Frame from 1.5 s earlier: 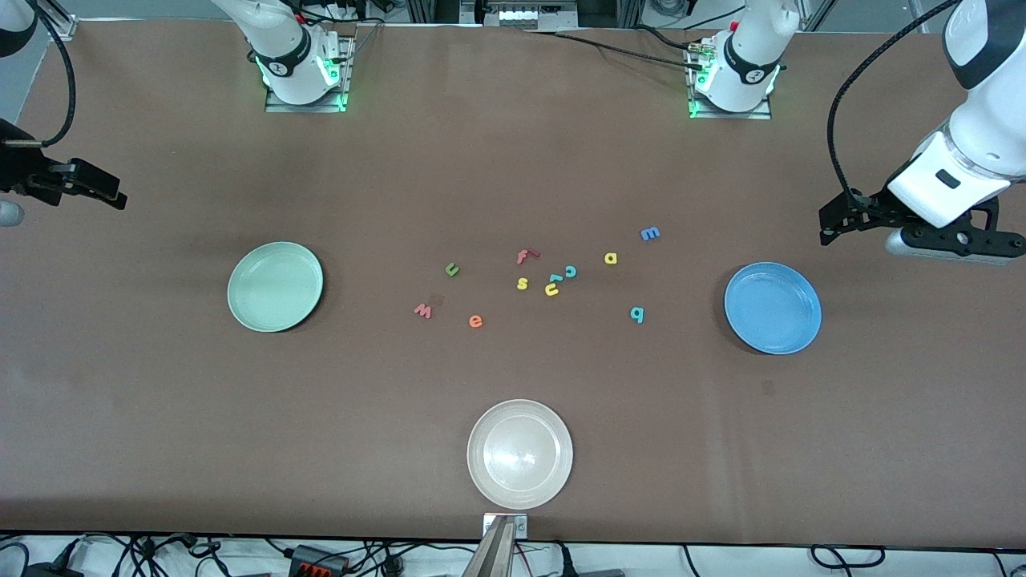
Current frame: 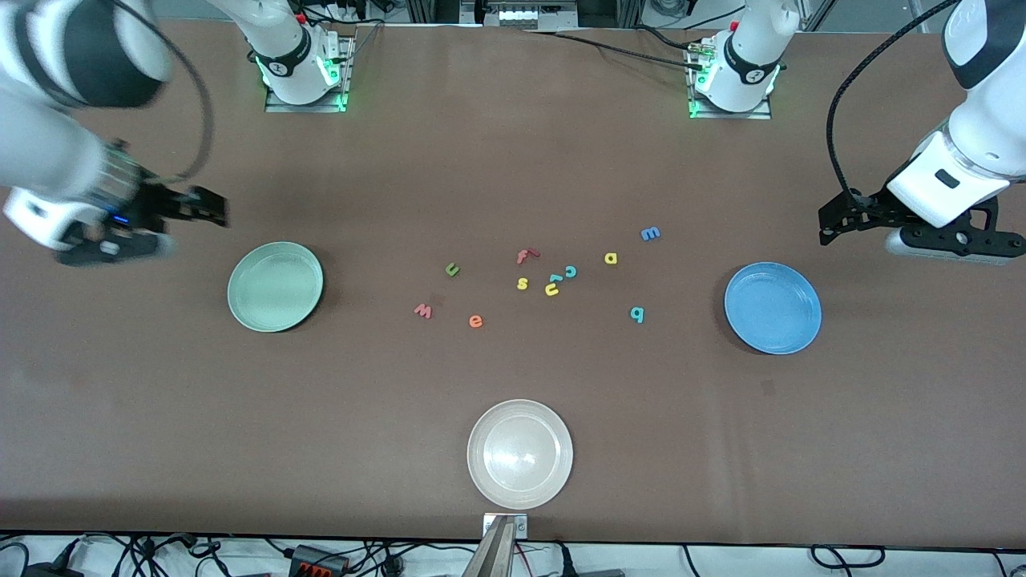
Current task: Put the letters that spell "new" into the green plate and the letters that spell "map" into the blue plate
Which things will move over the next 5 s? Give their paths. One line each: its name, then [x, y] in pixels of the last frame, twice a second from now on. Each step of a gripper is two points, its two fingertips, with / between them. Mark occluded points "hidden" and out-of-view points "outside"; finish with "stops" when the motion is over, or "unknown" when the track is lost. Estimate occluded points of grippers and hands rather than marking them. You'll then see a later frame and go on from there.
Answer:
teal letter p: [636, 314] [636, 314] [636, 314] hidden hidden hidden hidden hidden hidden [745, 313] [745, 313]
robot's left gripper: [823, 240]/[887, 247] [783, 252]/[839, 260] [690, 276]/[739, 289] [636, 311]/[678, 321] [618, 309]/[656, 318] [630, 314]/[642, 316] [687, 313]/[700, 316] [755, 314]/[768, 316] [728, 309]/[768, 318] [634, 268]/[677, 277] [600, 257]/[639, 263]
robot's right gripper: [166, 229]/[222, 222] [299, 276]/[348, 264] [360, 303]/[395, 274] [394, 326]/[419, 293] [415, 321]/[431, 296] [417, 318]/[428, 301] [420, 315]/[426, 305] [340, 317]/[348, 308] [273, 284]/[283, 277] [267, 286]/[292, 272] [340, 270]/[381, 253]

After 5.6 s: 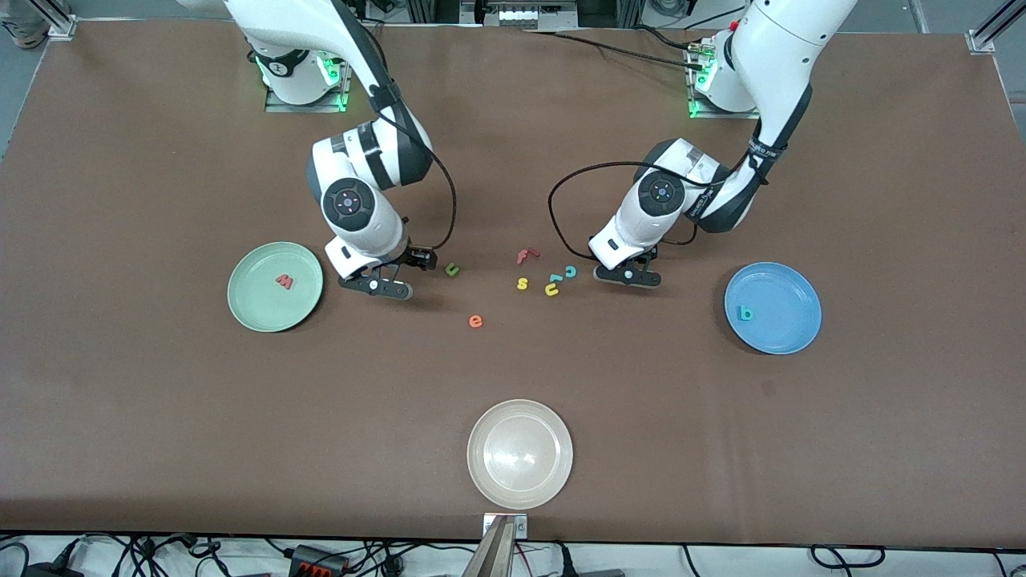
robot's left gripper: [602, 259]/[622, 262] [616, 263]/[629, 264] [716, 295]/[730, 299] [762, 295]/[777, 300] [722, 281]/[761, 301] [657, 231]/[685, 263] [649, 220]/[670, 251] [644, 218]/[661, 245] [649, 231]/[655, 242] [680, 240]/[688, 250] [753, 260]/[765, 269]
robot's right gripper: [387, 259]/[423, 267] [431, 260]/[461, 276] [438, 262]/[460, 277] [444, 262]/[461, 273] [442, 263]/[459, 275] [444, 266]/[457, 275] [446, 269]/[455, 275] [363, 286]/[374, 291] [280, 275]/[292, 276] [280, 274]/[292, 275] [288, 272]/[300, 273]

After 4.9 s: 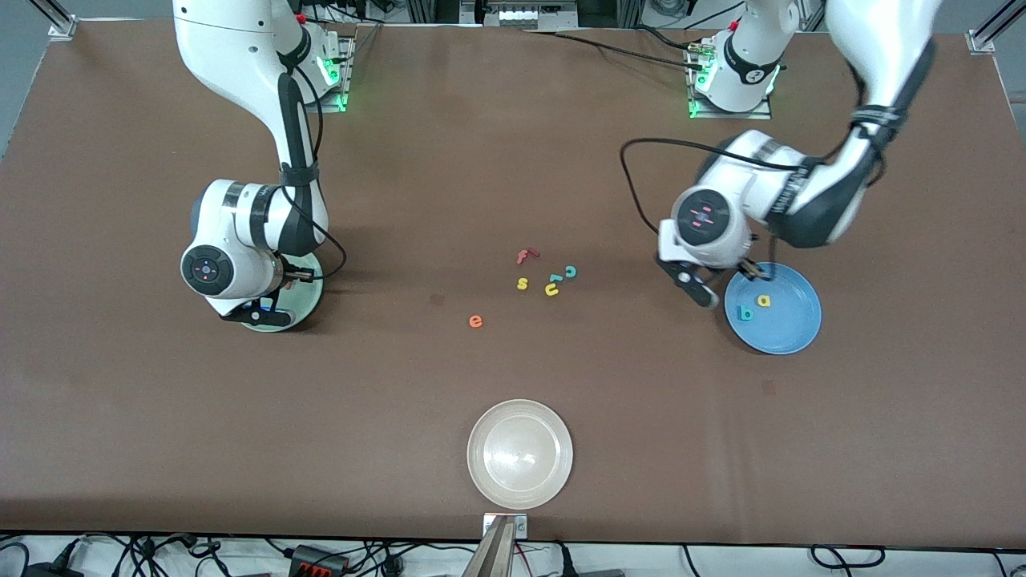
robot's left gripper: [729, 252]/[740, 262] [783, 294]/[795, 300] [766, 295]/[800, 311] [794, 298]/[845, 317] [828, 281]/[889, 296] [863, 250]/[928, 251] [854, 237]/[916, 233] [848, 219]/[911, 219] stops
robot's right gripper: [286, 272]/[298, 273] [283, 274]/[305, 277] [313, 302]/[357, 300] [412, 308]/[454, 295] [445, 325]/[481, 312] [462, 324]/[488, 313] [466, 323]/[484, 316] [470, 322]/[481, 318] [416, 323]/[428, 320] [287, 300]/[300, 297] [261, 260]/[273, 259]

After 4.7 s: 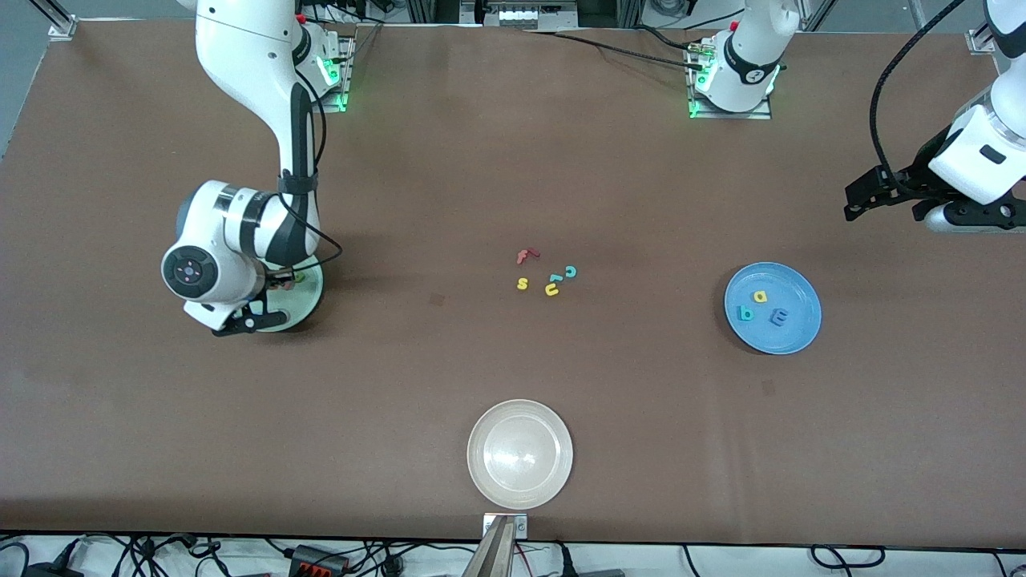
robot's right gripper: [265, 284]/[278, 282] [260, 256]/[272, 254] [247, 262]/[260, 261] [237, 277]/[270, 274] [221, 285]/[266, 281] [215, 301]/[261, 298] [152, 280]/[206, 279] [60, 259]/[122, 260] [4, 224]/[69, 226] [13, 219]/[80, 222] [29, 203]/[92, 207]

